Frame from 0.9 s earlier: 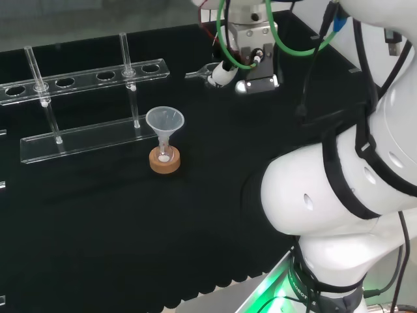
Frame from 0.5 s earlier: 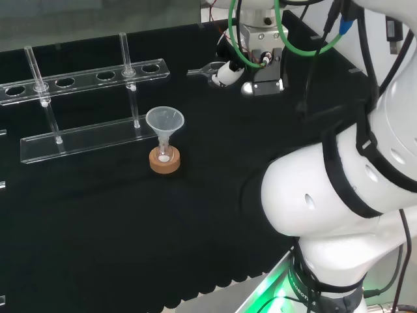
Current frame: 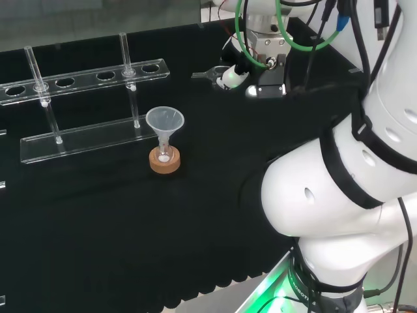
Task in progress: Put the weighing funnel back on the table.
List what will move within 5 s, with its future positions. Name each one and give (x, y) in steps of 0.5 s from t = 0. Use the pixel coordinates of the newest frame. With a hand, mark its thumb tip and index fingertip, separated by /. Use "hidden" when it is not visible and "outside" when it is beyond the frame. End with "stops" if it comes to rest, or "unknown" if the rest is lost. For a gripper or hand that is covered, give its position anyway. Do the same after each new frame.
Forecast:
glass weighing funnel: (212, 74) (213, 80) (214, 83) (214, 90) (214, 100) (211, 106) (209, 108) (212, 111) stops
white robot hand: (219, 85)/(225, 64) (220, 89)/(225, 68) (220, 91)/(226, 71) (220, 97)/(225, 79) (220, 106)/(223, 87) (216, 111)/(220, 93) (215, 114)/(219, 96) (217, 116)/(221, 99) (219, 117)/(222, 101) (216, 115)/(219, 98) (214, 108)/(217, 88)

